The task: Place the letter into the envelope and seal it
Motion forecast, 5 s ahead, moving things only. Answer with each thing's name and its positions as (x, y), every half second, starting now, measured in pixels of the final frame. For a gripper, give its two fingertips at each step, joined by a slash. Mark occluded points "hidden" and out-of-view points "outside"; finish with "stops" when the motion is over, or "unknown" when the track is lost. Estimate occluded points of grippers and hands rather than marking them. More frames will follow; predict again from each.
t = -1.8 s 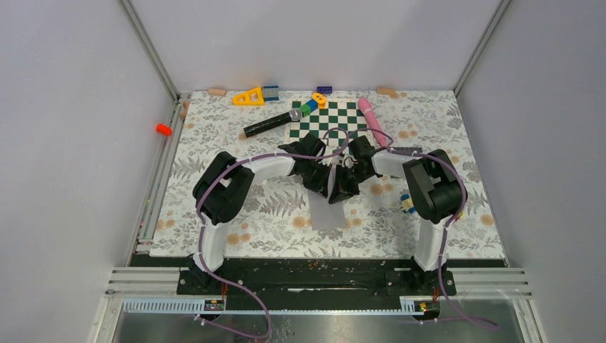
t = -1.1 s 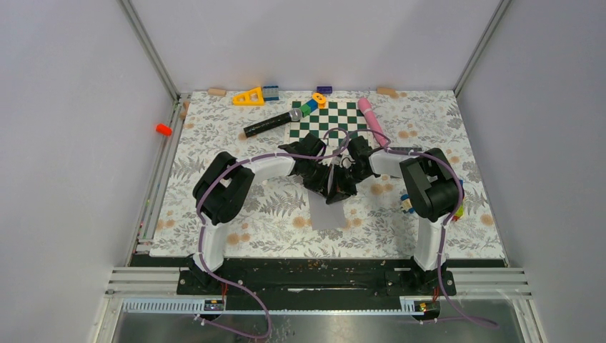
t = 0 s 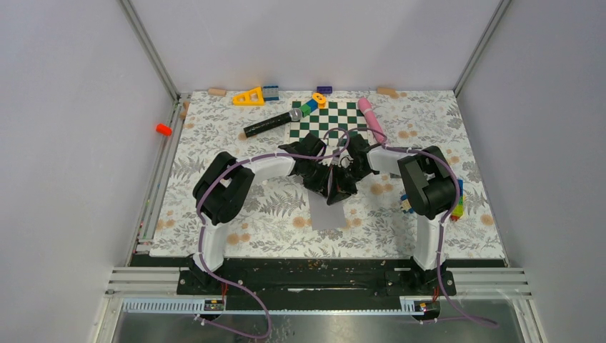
robot's left gripper: (327, 196)/(327, 197) (327, 197)/(327, 197) (327, 197)/(327, 197) (327, 197)/(327, 197) (328, 197)/(328, 198) (328, 197)/(328, 197) (328, 192)/(328, 193) (326, 183)/(327, 183) (326, 180)/(326, 180) (326, 188)/(326, 188) (328, 193)/(328, 193)

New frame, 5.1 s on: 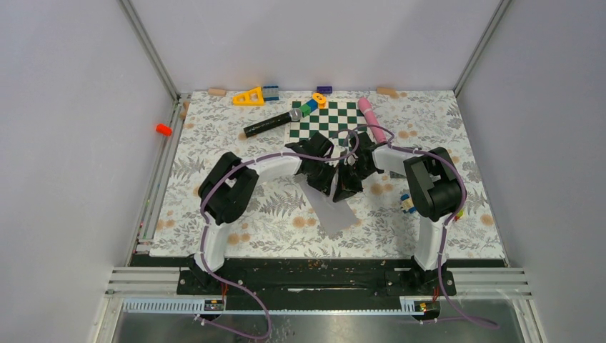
robot's left gripper: (329, 195)/(329, 195) (329, 200)/(329, 200) (328, 201)/(328, 201) (325, 197)/(325, 197) (327, 192)/(327, 192) (328, 187)/(328, 187) (332, 187)/(332, 187) (331, 190)/(331, 190) (313, 170)/(318, 171) (306, 206)/(309, 211) (309, 214)/(312, 221)
robot's right gripper: (335, 200)/(335, 200) (335, 200)/(335, 200) (335, 200)/(335, 200) (335, 200)/(335, 200) (335, 201)/(335, 201) (335, 201)/(335, 201) (335, 201)/(335, 201) (335, 201)/(335, 201) (340, 178)/(350, 177) (361, 168)/(384, 156) (390, 145)/(419, 135)

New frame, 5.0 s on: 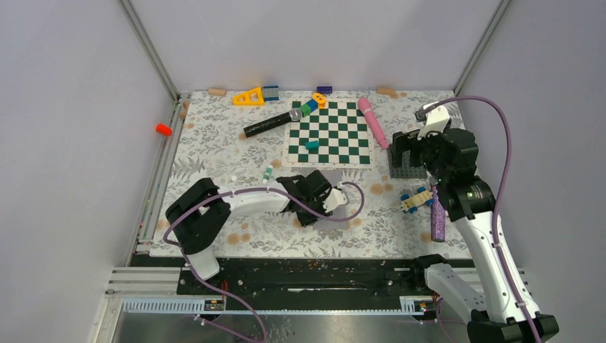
green and white glue stick: (268, 174) (268, 174) (268, 174) (268, 174) (268, 174) (268, 174) (268, 174) (268, 174) (244, 179) (233, 184) (230, 190)
robot's left gripper: (309, 215)/(312, 223) (309, 205)/(315, 231) (327, 204)/(331, 231) (310, 203)/(306, 230) (325, 192)/(319, 218) (353, 192)/(348, 218) (344, 192)/(342, 219) (282, 154)/(300, 172) (268, 172)/(285, 180) (256, 152)/(276, 162) (208, 171)/(229, 176)
robot's right gripper: (391, 144)/(421, 135) (394, 144)/(423, 136) (397, 144)/(427, 137) (397, 145)/(426, 138) (398, 145)/(428, 139) (399, 145)/(428, 140) (399, 145)/(428, 139) (382, 140)/(406, 131) (367, 149)/(385, 138) (365, 152)/(383, 140) (364, 154)/(381, 141)

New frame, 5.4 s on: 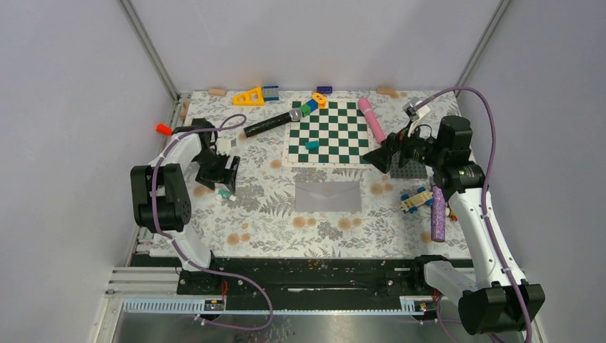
green and white glue stick: (227, 195) (227, 196) (228, 195) (232, 193) (235, 191) (245, 191) (249, 195) (249, 198) (249, 199) (250, 198) (291, 177)
robot's left gripper: (215, 189)/(234, 191) (216, 191)/(235, 193) (216, 196)/(237, 198) (219, 190)/(240, 192) (231, 183)/(251, 188) (244, 180)/(262, 187) (248, 185)/(254, 187) (247, 187)/(262, 194) (244, 196)/(255, 202) (249, 200)/(252, 202) (302, 161)/(304, 164)
robot's right gripper: (364, 155)/(380, 143) (363, 156)/(380, 143) (363, 156)/(380, 143) (363, 156)/(380, 143) (363, 156)/(380, 143) (364, 156)/(380, 143) (364, 156)/(380, 143) (364, 156)/(380, 143) (364, 156)/(380, 143) (364, 156)/(380, 143) (355, 155)/(363, 149)

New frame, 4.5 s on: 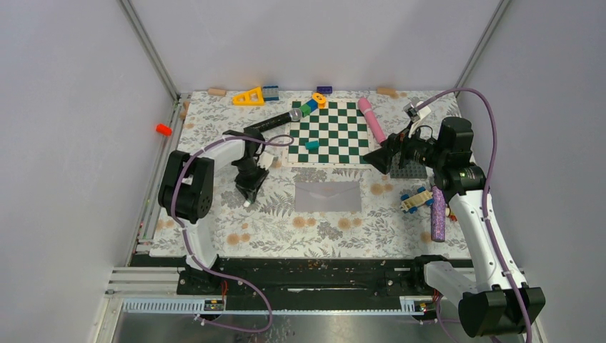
green and white glue stick: (250, 198) (295, 177) (320, 176) (323, 178) (324, 179) hidden hidden (330, 152) (330, 153) (331, 154) (330, 160)
robot's left gripper: (250, 199)/(253, 201) (308, 163)/(309, 166) (329, 178)/(330, 182) (329, 178)/(330, 182) (329, 181)/(331, 185) (328, 175)/(332, 187) (317, 152)/(325, 173) (328, 158)/(333, 170) (327, 155)/(331, 163) (327, 157)/(329, 161) (325, 158)/(327, 161)
robot's right gripper: (364, 156)/(380, 144) (354, 154)/(362, 150) (337, 165)/(343, 168) (333, 175)/(340, 177) (334, 175)/(338, 176) (334, 177)/(337, 177) (336, 158)/(337, 159) (334, 148)/(334, 150) (334, 150)/(334, 152) (334, 151)/(334, 153) (335, 151)/(336, 157)

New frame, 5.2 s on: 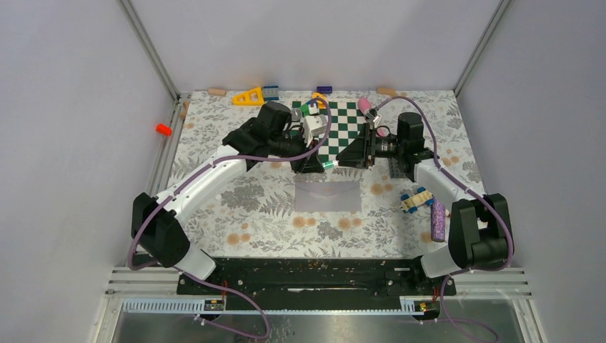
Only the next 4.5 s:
green and white glue stick: (329, 165) (328, 167) (328, 168) (329, 171) (333, 180) (332, 177) (331, 176) stops
robot's left gripper: (323, 166)/(324, 169) (322, 168)/(323, 172) (323, 169)/(324, 173) (324, 174)/(325, 177) (329, 184)/(329, 187) (325, 177)/(326, 180) stops
robot's right gripper: (336, 157)/(339, 162) (335, 161)/(337, 166) (333, 163)/(334, 165) (334, 168)/(335, 169) (340, 187)/(340, 176) (338, 170)/(341, 167) (338, 165)/(340, 170) (336, 169)/(338, 174) stops

